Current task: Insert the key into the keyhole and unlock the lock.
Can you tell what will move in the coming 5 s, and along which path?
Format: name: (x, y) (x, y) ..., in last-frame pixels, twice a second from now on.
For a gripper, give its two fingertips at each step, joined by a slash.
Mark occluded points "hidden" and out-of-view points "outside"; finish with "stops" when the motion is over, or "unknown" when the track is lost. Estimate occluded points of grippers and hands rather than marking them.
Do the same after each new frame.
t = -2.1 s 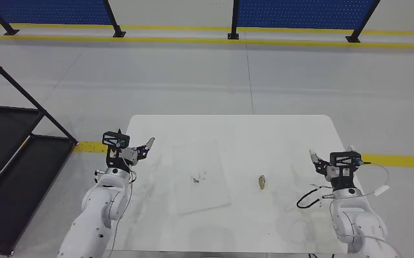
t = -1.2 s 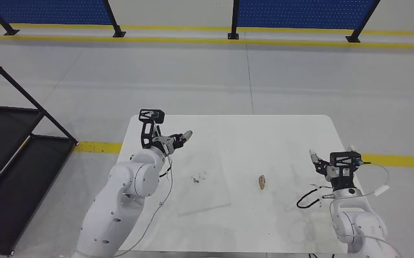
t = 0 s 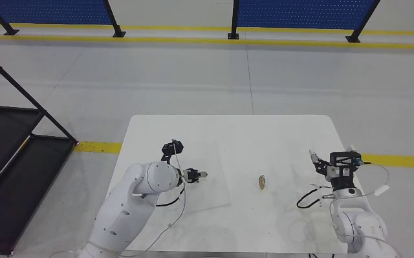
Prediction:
small silver key: (196, 181) hidden hidden hidden (198, 177) (192, 170) (188, 165) (184, 160) (182, 156) stops
robot's left gripper: (176, 179)/(208, 173) (186, 181)/(202, 177) (188, 182)/(202, 179) (192, 182)/(199, 180) (196, 179)/(196, 179) (189, 181)/(189, 181) (190, 160)/(190, 160) (181, 155)/(181, 155) stops
robot's right gripper: (308, 151)/(352, 149) (308, 151)/(352, 149) (308, 151)/(352, 149) (308, 151)/(352, 149) (308, 151)/(352, 149) (308, 151)/(352, 149) (308, 151)/(352, 149) (308, 151)/(352, 149) (308, 151)/(352, 149) (276, 164)/(313, 152) (257, 173)/(292, 163)

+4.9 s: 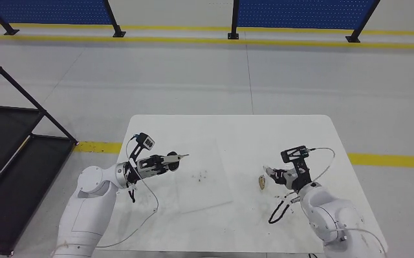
brass padlock: (262, 182) (262, 182) (262, 182) (262, 182) (262, 182) (262, 182) hidden hidden hidden hidden (267, 172)
robot's right gripper: (262, 168)/(297, 158) (251, 178)/(283, 167) (251, 178)/(283, 167) (247, 179)/(280, 165) (246, 189)/(278, 173) (242, 190)/(272, 177) (249, 185)/(263, 179) (254, 183)/(264, 178) (257, 185)/(261, 183) (263, 172)/(263, 172) (260, 172)/(260, 172)

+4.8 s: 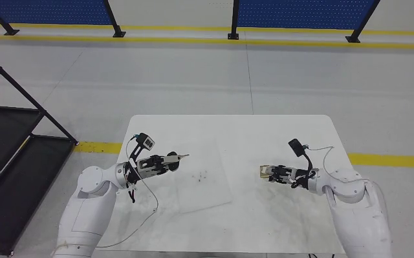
small silver key: (182, 156) (182, 156) (193, 161) (207, 172) (222, 182) (225, 183) (230, 184) (234, 184) (235, 185) (235, 186) (235, 189)
brass padlock: (268, 172) (266, 173) (264, 175) (261, 180) (257, 185) (256, 186) (255, 186) (253, 188) (252, 190) (251, 191) (251, 193)
robot's left gripper: (180, 158)/(180, 157) (180, 158)/(180, 157) (191, 162)/(190, 162) (213, 181)/(213, 181) (222, 185)/(222, 185) (223, 183)/(223, 183) (229, 184)/(229, 184) (231, 184)/(231, 184) (233, 185)/(233, 185) (233, 186)/(233, 186) (232, 190)/(232, 190)
robot's right gripper: (262, 171)/(263, 172) (259, 172)/(260, 172) (257, 173)/(257, 174) (253, 184)/(253, 184) (250, 185)/(250, 185) (249, 184)/(249, 184) (247, 184)/(247, 184) (246, 186)/(246, 187) (244, 189)/(244, 189) stops

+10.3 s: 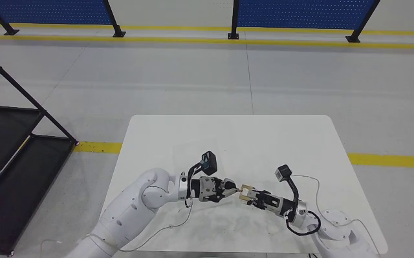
small silver key: (240, 190) (240, 191) (240, 191) (240, 192) (240, 192) (240, 192) (247, 186) (253, 184) (256, 184) (254, 184) (253, 185)
brass padlock: (250, 194) (250, 194) (250, 194) (250, 194) (250, 194) (250, 194) (256, 188) (259, 188) (261, 188) (257, 191) (252, 195)
robot's left gripper: (237, 190)/(237, 190) (237, 190)/(238, 190) (238, 192)/(238, 192) (238, 191)/(238, 191) (231, 180)/(235, 201) (198, 161)/(209, 200) stops
robot's right gripper: (241, 193)/(241, 193) (241, 193)/(241, 193) (241, 193)/(241, 193) (241, 193)/(241, 193) (241, 193)/(241, 193) (241, 193)/(241, 193) (251, 186)/(251, 186) (253, 186)/(253, 186) (257, 187)/(257, 187) (248, 184)/(266, 186) (252, 168)/(280, 163)

